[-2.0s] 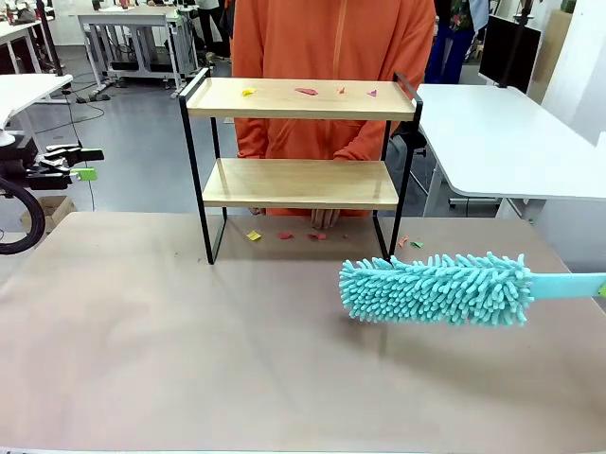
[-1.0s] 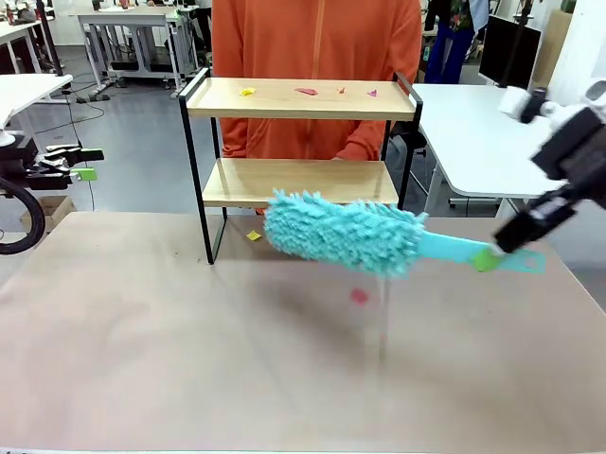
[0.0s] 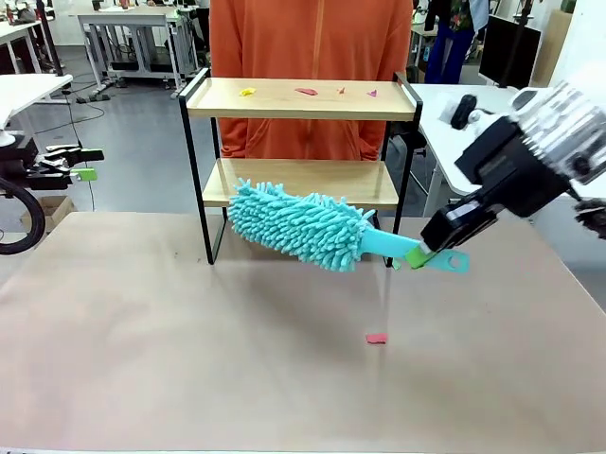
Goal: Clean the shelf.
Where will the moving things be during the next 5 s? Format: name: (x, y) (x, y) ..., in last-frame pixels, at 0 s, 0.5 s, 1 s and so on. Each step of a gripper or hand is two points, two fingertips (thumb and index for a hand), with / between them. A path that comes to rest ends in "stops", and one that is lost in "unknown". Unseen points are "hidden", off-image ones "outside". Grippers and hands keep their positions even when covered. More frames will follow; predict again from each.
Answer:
turquoise microfiber duster: (346, 230) (311, 262) (278, 259) (273, 255) (265, 251) (257, 246) (253, 237) (243, 243) (233, 248) (223, 253) (256, 252)
robot's right gripper: (413, 262)/(408, 263) (365, 293)/(358, 293) (314, 295)/(308, 294) (305, 292)/(298, 291) (298, 296)/(291, 295) (272, 278)/(265, 276) (262, 264)/(255, 262) (247, 264)/(241, 262) (229, 285)/(222, 284) (224, 291)/(218, 289) (241, 290)/(235, 288)

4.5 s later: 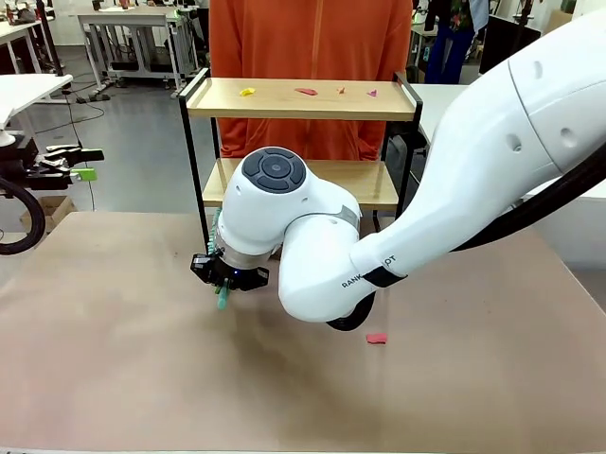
turquoise microfiber duster: (223, 253) (256, 252) (290, 251) (326, 250) (364, 249) (371, 250) (364, 247) (365, 241) (374, 251) (435, 257) (455, 261)
robot's right gripper: (224, 291)/(218, 289) (241, 290)/(235, 288) (282, 288)/(276, 285) (327, 295)/(322, 293) (367, 293)/(361, 290) (375, 291)/(369, 289) (364, 284)/(358, 282) (373, 265)/(367, 263) (398, 282)/(391, 280) (484, 284)/(478, 283) (528, 288)/(523, 287)

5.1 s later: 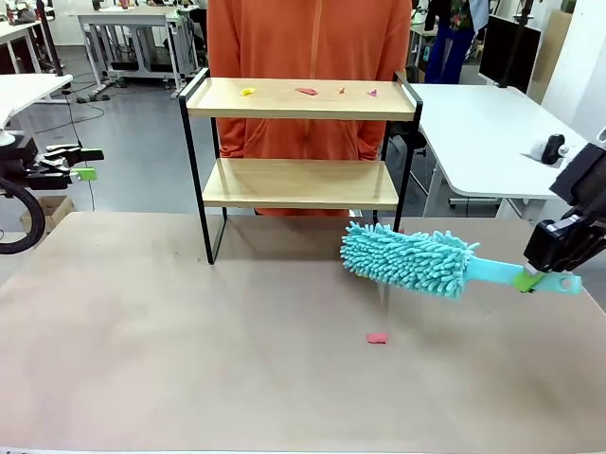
turquoise microfiber duster: (456, 262) (490, 265) (518, 271) (530, 286) (535, 292) (535, 292) (535, 292) (535, 292) (535, 292) (448, 214) (360, 136)
hand on the right: outside outside outside outside outside (355, 168)/(359, 182) (342, 65)/(345, 81) (341, 68)/(344, 83) (343, 69)/(345, 84) (341, 64)/(344, 78) (339, 58)/(343, 72)
robot's right gripper: (525, 289)/(520, 289) (573, 272)/(570, 273) outside outside outside outside outside outside outside outside (543, 173)/(541, 173)

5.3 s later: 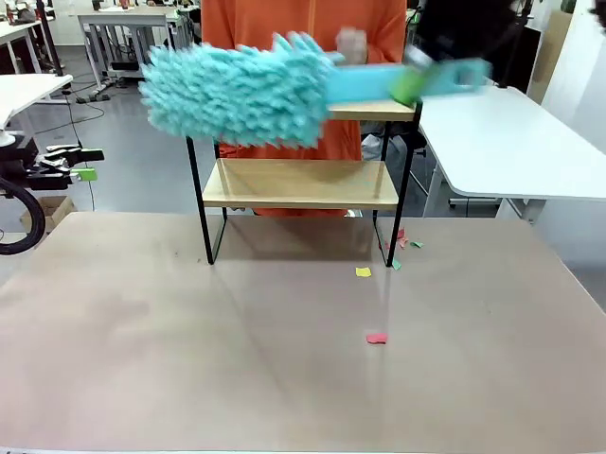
turquoise microfiber duster: (308, 89) (281, 75) (239, 47) (208, 22) (207, 32) (199, 44) (201, 58) (201, 73) (201, 75) (203, 75) (224, 74)
robot's right gripper: (402, 102)/(395, 99) (340, 83)/(332, 79) (322, 77)/(313, 72) (232, 30)/(221, 26) (209, 57)/(199, 54) (204, 60)/(194, 57) (201, 84)/(192, 82) (196, 86)/(187, 84) (196, 91)/(188, 89) (196, 91)/(188, 90) (219, 89)/(210, 87)

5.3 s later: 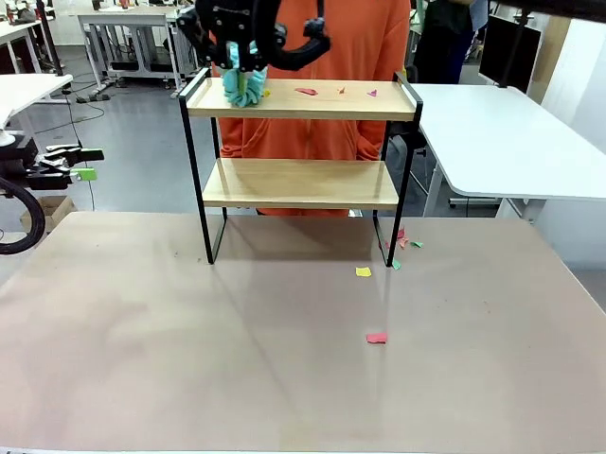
turquoise microfiber duster: (244, 73) (311, 74) (383, 75) (407, 68) (402, 51) (376, 98) (345, 162) (386, 258) (467, 310) (488, 321) (490, 321)
crumpled yellow paper scrap: (265, 93) (332, 94) hidden (384, 262) (384, 262) (384, 262) (384, 262) hidden (384, 262) stops
long red paper scrap: (307, 91) (344, 91) hidden (356, 166) (356, 166) hidden hidden (356, 166) stops
small orange paper scrap: (342, 91) (357, 90) hidden (365, 185) stops
small magenta paper scrap: (372, 93) (372, 93) hidden (400, 253) (400, 253) (400, 253) (400, 253) hidden (400, 253) stops
robot's right gripper: (243, 90)/(235, 88) (310, 95)/(302, 93) (397, 101)/(389, 100) (425, 88)/(416, 87) (417, 87)/(408, 85) (405, 55)/(396, 53) (411, 157)/(405, 159) (479, 252)/(475, 256) (571, 314)/(570, 320) (601, 312)/(600, 318) (600, 313)/(599, 319)

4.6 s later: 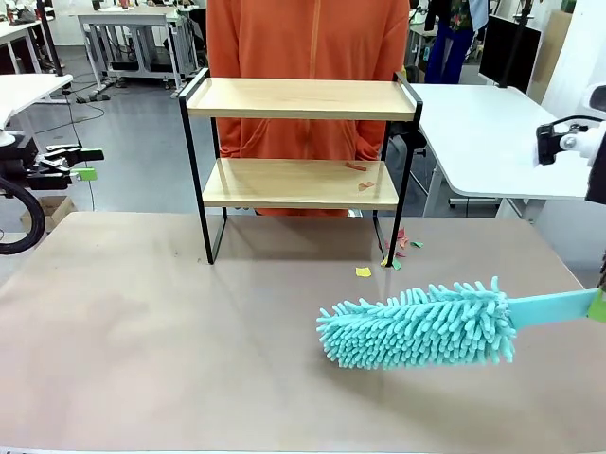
turquoise microfiber duster: (490, 321) (490, 321) (475, 300) (429, 251) (362, 220) (356, 211) (355, 213) (361, 221) (364, 225) stops
robot's left gripper: (96, 175)/(104, 155) (96, 175)/(104, 155) (96, 175)/(104, 155) (86, 158)/(96, 139) (62, 168)/(78, 146) (56, 174)/(73, 154) (57, 173)/(73, 153) (62, 162)/(74, 132) (98, 153)/(114, 125) (146, 193)/(171, 165) (172, 207)/(193, 179)
robot's right gripper: (600, 313)/(599, 319) (600, 313)/(599, 319) (600, 313)/(599, 319) (527, 234)/(526, 238) (466, 200)/(468, 204) (468, 198)/(471, 202) (466, 208)/(470, 211) (474, 220)/(479, 224) stops

